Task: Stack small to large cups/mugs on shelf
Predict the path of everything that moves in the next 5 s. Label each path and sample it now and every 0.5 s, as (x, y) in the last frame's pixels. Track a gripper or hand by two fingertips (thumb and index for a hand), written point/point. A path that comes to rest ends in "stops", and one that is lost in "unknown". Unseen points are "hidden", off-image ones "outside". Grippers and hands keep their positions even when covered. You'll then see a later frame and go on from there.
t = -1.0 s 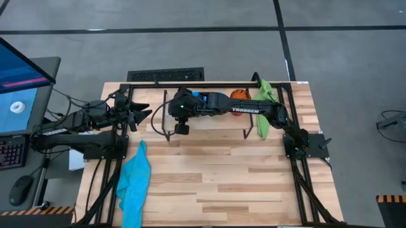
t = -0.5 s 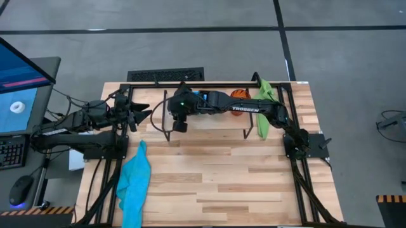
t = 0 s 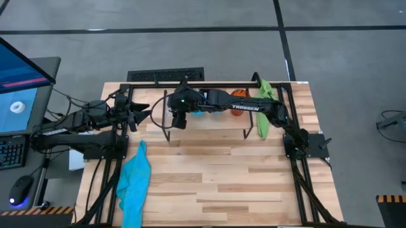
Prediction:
robot's left gripper: (150, 106)/(152, 111) (150, 106)/(152, 111) (150, 105)/(152, 111) (150, 104)/(152, 110) (145, 97)/(146, 102) (138, 93)/(138, 99) (142, 98)/(143, 104) (131, 98)/(132, 105) (143, 109)/(143, 115) (152, 117)/(151, 123) (153, 119)/(153, 125)
robot's right gripper: (169, 111)/(171, 102) (169, 109)/(171, 101) (168, 109)/(170, 99) (172, 99)/(174, 89) (206, 76)/(209, 63) (274, 65)/(277, 53) (304, 82)/(306, 70) (305, 94)/(305, 85) (296, 105)/(295, 96) (275, 115)/(275, 106) (267, 120)/(266, 112)

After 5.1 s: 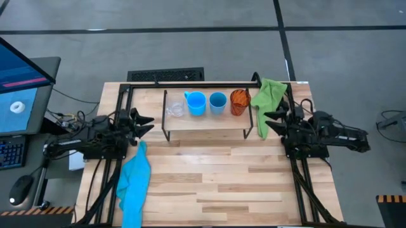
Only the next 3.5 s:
human hand: outside outside outside outside outside (1, 200)/(17, 192) (5, 199)/(18, 186) (8, 198)/(20, 181)
robot's left gripper: (153, 119)/(153, 126) (158, 126)/(158, 132) stops
robot's right gripper: (265, 121)/(264, 113) (260, 124)/(259, 116) (256, 126)/(256, 118) (254, 128)/(254, 121) stops

